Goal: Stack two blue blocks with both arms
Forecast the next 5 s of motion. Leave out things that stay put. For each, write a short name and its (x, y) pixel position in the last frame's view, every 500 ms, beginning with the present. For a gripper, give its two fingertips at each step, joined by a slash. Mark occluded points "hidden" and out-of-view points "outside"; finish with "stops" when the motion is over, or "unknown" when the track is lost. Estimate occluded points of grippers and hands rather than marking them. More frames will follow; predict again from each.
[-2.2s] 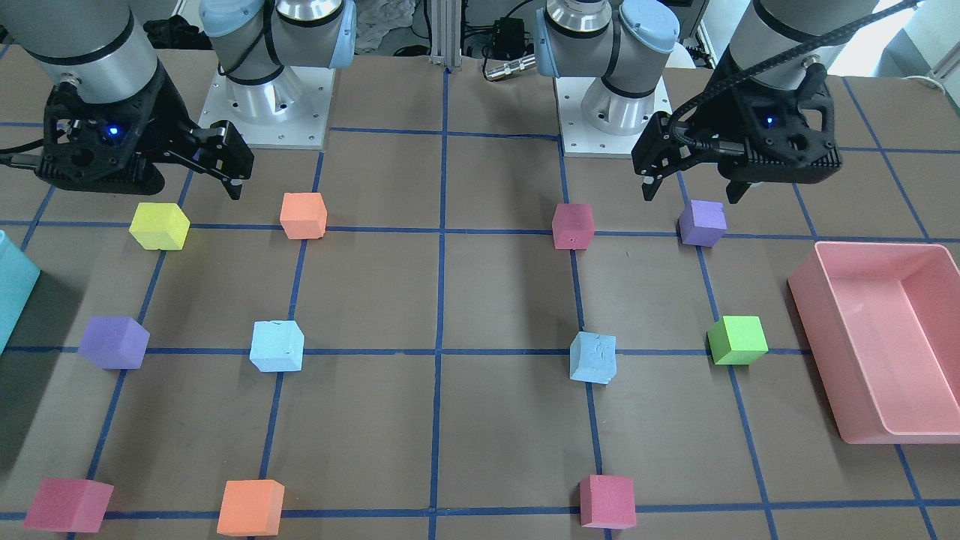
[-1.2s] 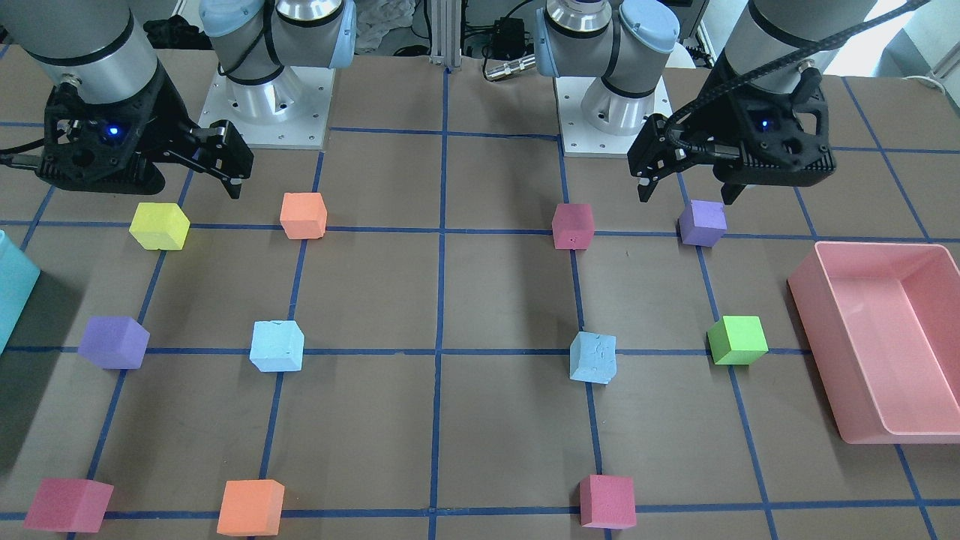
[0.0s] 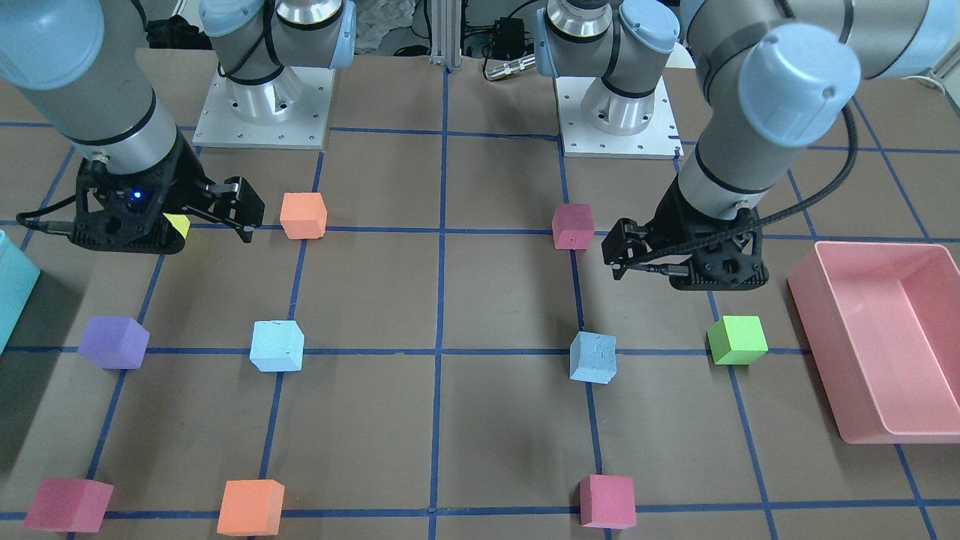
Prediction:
light blue block: (276, 345) (276, 345) (276, 345) (279, 346) (282, 343) (294, 319) (385, 254) (412, 250) (435, 249) stops
robot's left gripper: (674, 285)/(611, 286) (646, 316)/(590, 316) (638, 335)/(583, 332) (631, 343)/(577, 337) (627, 345)/(573, 339) (623, 349)/(571, 343) (621, 351)/(570, 345) (618, 352)/(571, 347) (613, 353)/(576, 349) (611, 358)/(584, 355) (612, 359)/(584, 356)
robot's right gripper: (252, 259)/(178, 257) (274, 316)/(209, 314) (292, 328)/(234, 326) (302, 339)/(246, 338) (304, 347)/(265, 346) (320, 305)/(286, 304) (405, 246)/(372, 244) (446, 249)/(416, 249) (452, 244)/(422, 244) (458, 241)/(430, 241) (465, 238)/(422, 238)

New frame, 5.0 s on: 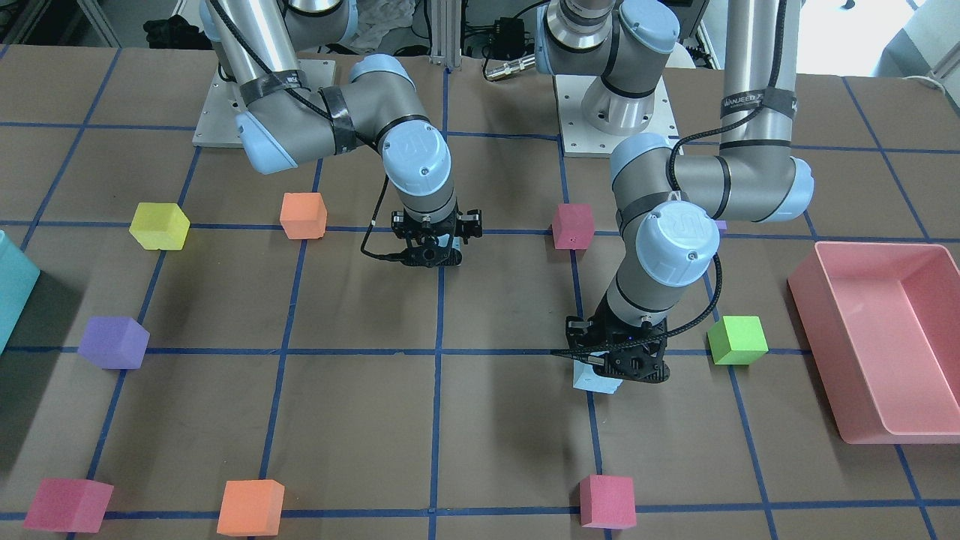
light blue block: (597, 368) (581, 338) (544, 304) (495, 266) (452, 233) (449, 230) (446, 227) stops
robot's left gripper: (612, 360)/(584, 356) (599, 336)/(570, 332) (566, 285)/(538, 282) (508, 246)/(481, 243) (463, 223)/(437, 221) (458, 219)/(431, 217) (465, 223)/(424, 219) (474, 225)/(420, 218) (557, 223)/(492, 212) (689, 185)/(612, 173) (715, 202)/(638, 195)
robot's right gripper: (463, 238)/(424, 239) (464, 240)/(415, 240) (426, 239)/(369, 237) (353, 230)/(286, 231) (274, 229)/(201, 227) (255, 207)/(178, 204) (260, 194)/(182, 193) stops

